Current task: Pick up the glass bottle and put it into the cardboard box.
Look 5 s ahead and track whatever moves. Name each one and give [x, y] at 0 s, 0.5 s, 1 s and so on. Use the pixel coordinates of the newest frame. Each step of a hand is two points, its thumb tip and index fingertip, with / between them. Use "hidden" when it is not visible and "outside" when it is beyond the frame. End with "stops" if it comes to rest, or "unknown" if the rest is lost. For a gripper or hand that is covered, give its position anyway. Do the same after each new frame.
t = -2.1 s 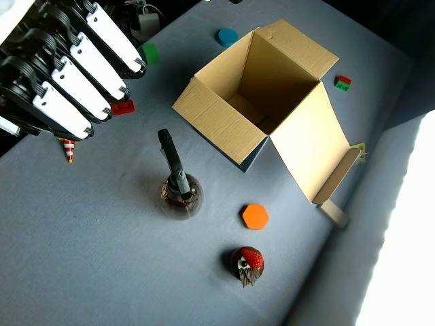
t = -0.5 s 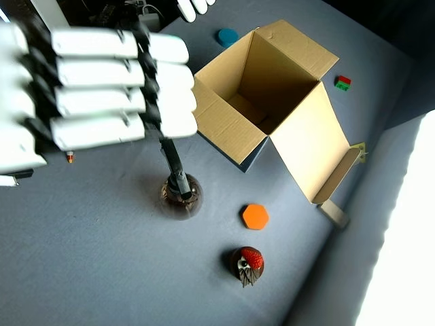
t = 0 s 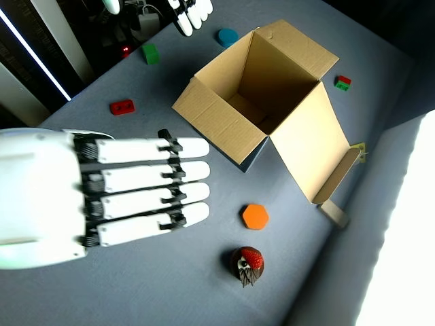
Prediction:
brown glass spray bottle: [179, 183] [179, 183] [179, 183] [179, 183] [179, 183] [179, 183] [179, 183] [179, 183] [180, 183] [172, 191] [166, 199]
left robot hand: [112, 141]/[208, 147] [130, 155]/[229, 164] [141, 170]/[232, 184] [148, 173]/[232, 182] [160, 176]/[240, 186] [167, 178]/[242, 187] [167, 179]/[241, 189] [167, 179]/[241, 187] [169, 180]/[204, 188] [146, 189]/[186, 196] [126, 204]/[181, 217]
right robot hand: [114, 13]/[188, 35] [89, 31]/[162, 58] [90, 42]/[160, 66] [104, 59]/[171, 81] [122, 68]/[184, 85] [135, 75]/[192, 86] [152, 77]/[203, 83] [155, 75]/[205, 81] [148, 73]/[200, 81] stops

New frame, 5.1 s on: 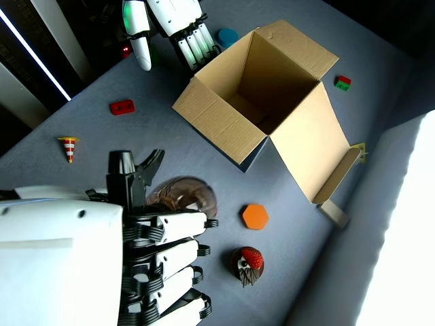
brown glass spray bottle: [164, 201] [169, 148] [171, 115] hidden [262, 64] [259, 74] [259, 87] [261, 94] [261, 96] [264, 98] [267, 99]
left robot hand: [122, 207]/[180, 221] [118, 158]/[189, 166] [152, 90]/[221, 96] [225, 26]/[277, 36] [252, 26]/[298, 31] [250, 44]/[290, 43] [251, 61]/[286, 58] [250, 69]/[289, 63] [245, 70]/[294, 61] [240, 70]/[301, 57] [203, 44]/[276, 34]
right robot hand: [148, 70]/[200, 79] [143, 68]/[198, 80] [141, 67]/[196, 80] [141, 67]/[196, 80] [141, 69]/[196, 81] [141, 70]/[196, 81] [141, 70]/[196, 81] [140, 69]/[196, 81] [140, 68]/[195, 81] [139, 68]/[195, 81] [129, 62]/[192, 85]

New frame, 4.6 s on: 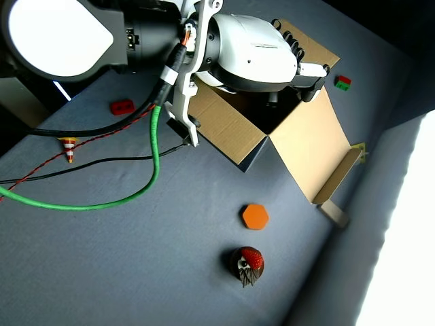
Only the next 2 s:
left robot hand: [238, 69]/[304, 54] [194, 37]/[268, 29] [116, 44]/[202, 39] [97, 64]/[178, 66] [79, 84]/[155, 92]
right robot hand: [139, 68]/[195, 81] [127, 61]/[191, 86] [122, 44]/[189, 68] [117, 30]/[170, 46] [111, 16]/[150, 24]

